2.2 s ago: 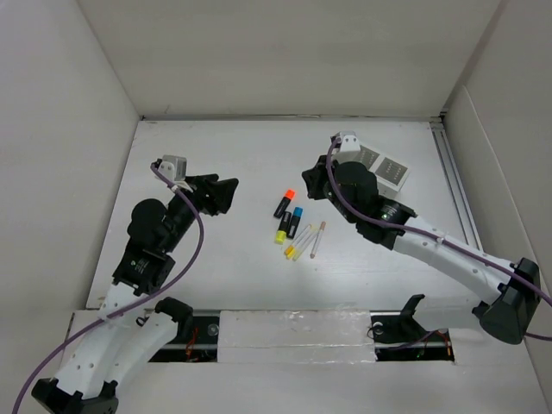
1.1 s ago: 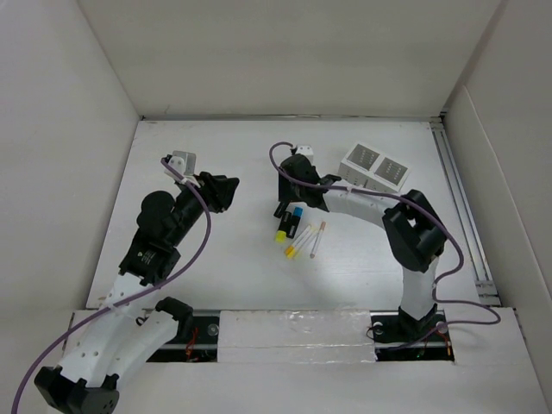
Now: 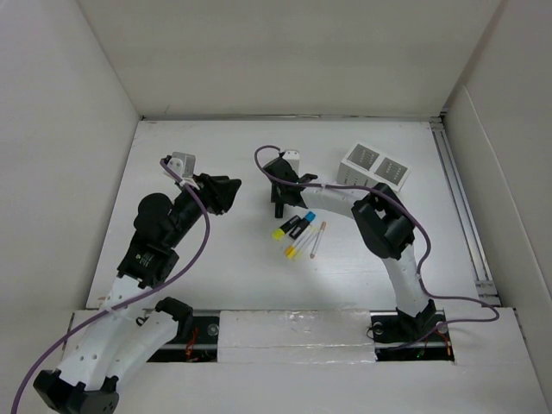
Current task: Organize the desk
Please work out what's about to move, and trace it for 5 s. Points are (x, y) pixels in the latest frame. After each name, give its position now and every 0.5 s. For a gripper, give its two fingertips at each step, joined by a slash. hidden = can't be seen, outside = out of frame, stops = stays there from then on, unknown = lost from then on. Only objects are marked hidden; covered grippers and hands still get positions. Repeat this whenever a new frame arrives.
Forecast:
orange-capped black highlighter: (279, 204) (272, 179) (348, 135) hidden hidden hidden hidden hidden hidden hidden (367, 165)
robot's right gripper: (277, 196)/(283, 196) (268, 170)/(275, 171) (365, 130)/(372, 134) (397, 137)/(403, 141) (405, 148)/(411, 152) (383, 142)/(389, 145) (372, 142)/(378, 145) (375, 133)/(381, 135) (369, 143)/(375, 146) (363, 134)/(364, 135) (302, 201)/(302, 201)

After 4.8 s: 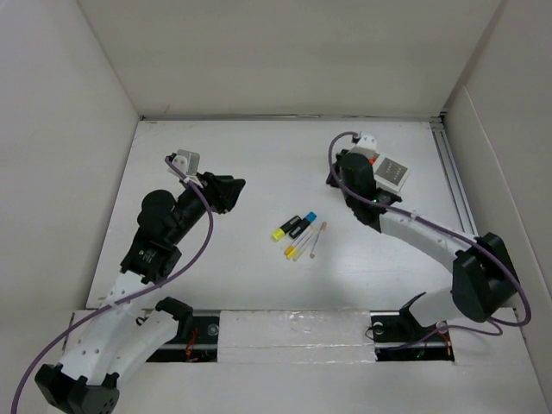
blue-capped black highlighter: (303, 225) (303, 225) (302, 226) (299, 228) (298, 228) (298, 228) (298, 229) (296, 233) stops
robot's right gripper: (330, 166)/(330, 166) (298, 205)/(314, 206) (304, 215)/(319, 216) (300, 209)/(312, 211) (298, 208)/(313, 210) (301, 211)/(312, 212) (302, 215)/(311, 216) (298, 216)/(303, 216) (294, 211)/(294, 211) (292, 217)/(304, 218) (289, 226)/(301, 226)

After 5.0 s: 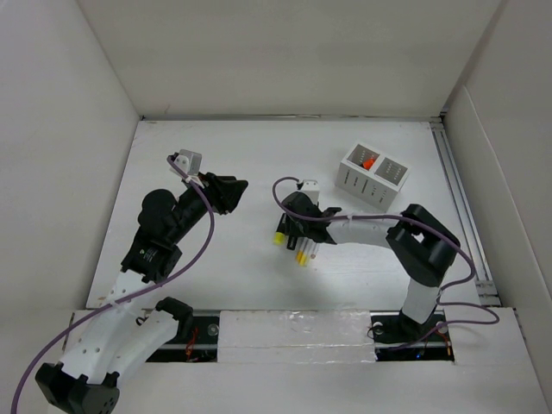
blue-capped black highlighter: (293, 235) (295, 234) (298, 227) (329, 186) (373, 150) hidden hidden hidden (367, 164) stops
robot's right gripper: (289, 226)/(301, 226) (292, 224)/(298, 224) (294, 216)/(301, 216) (323, 176)/(330, 178) (378, 135)/(384, 139) (381, 135)/(387, 138) (372, 142)/(378, 144) (363, 132)/(377, 138) (298, 187)/(313, 187) (274, 226)/(295, 221) (274, 221)/(285, 219)

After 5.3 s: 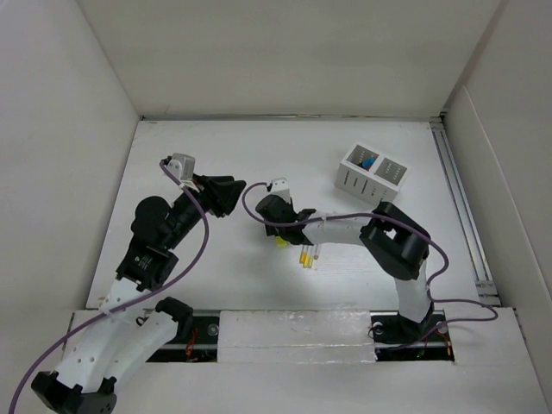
yellow-capped black highlighter: (279, 231) (307, 191) (335, 166) (360, 154) hidden hidden hidden (353, 163) stops
white pen with tan cap: (320, 241) (320, 241) (320, 241) (320, 241) (320, 241) (320, 241) (320, 241) (320, 240) (319, 239) (324, 238) (336, 223)
robot's right gripper: (271, 224)/(281, 222) (281, 209)/(288, 208) (364, 138)/(370, 141) (370, 139)/(376, 142) (367, 142)/(373, 144) (355, 147)/(365, 151) (338, 169)/(338, 169) (319, 232)/(330, 232) (319, 229)/(325, 229) (323, 228)/(323, 228) (331, 213)/(331, 213)

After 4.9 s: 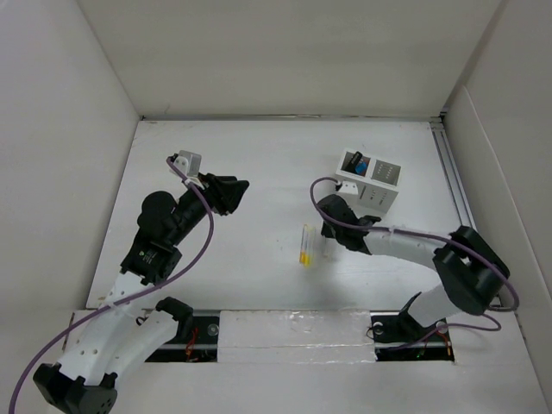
white pen with tan cap: (328, 236) (361, 193) (390, 168) hidden hidden hidden (379, 175) (379, 175) (379, 175) hidden (379, 175)
white pen with pale yellow cap: (312, 246) (312, 246) (312, 246) (312, 246) (312, 246) (312, 246) (312, 246) (314, 244) (322, 241) (368, 192) (384, 177)
robot's right gripper: (328, 224)/(328, 224) (379, 169)/(379, 169) (408, 148)/(408, 148) (406, 150)/(406, 150) (391, 154)/(392, 155) (351, 168)/(351, 168) (312, 226)/(318, 226) (312, 230)/(315, 231) (320, 226)/(321, 226) (372, 175)/(373, 175) (398, 158)/(398, 159)

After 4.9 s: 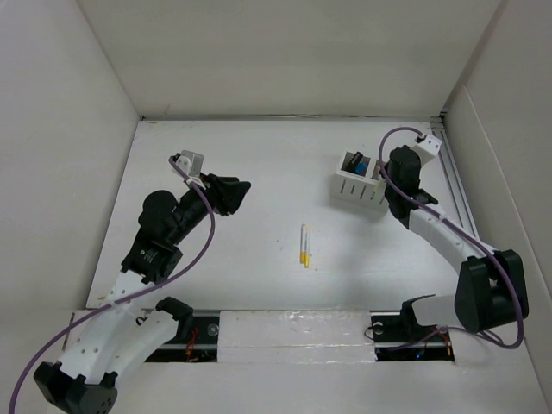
white pen with yellow cap: (307, 247) (307, 247) (307, 247) (307, 247) (307, 247) (307, 247) (307, 247) (307, 245) (308, 243) (318, 237) (339, 209)
robot's right gripper: (394, 160)/(394, 160) (408, 154)/(408, 155) (410, 149)/(410, 150) (401, 157)/(402, 157) (392, 152)/(396, 155) (335, 190)/(336, 190) (305, 224)/(312, 223) (307, 227)/(312, 227) (307, 231)/(311, 231) (314, 231)/(314, 231) (363, 177)/(363, 177)

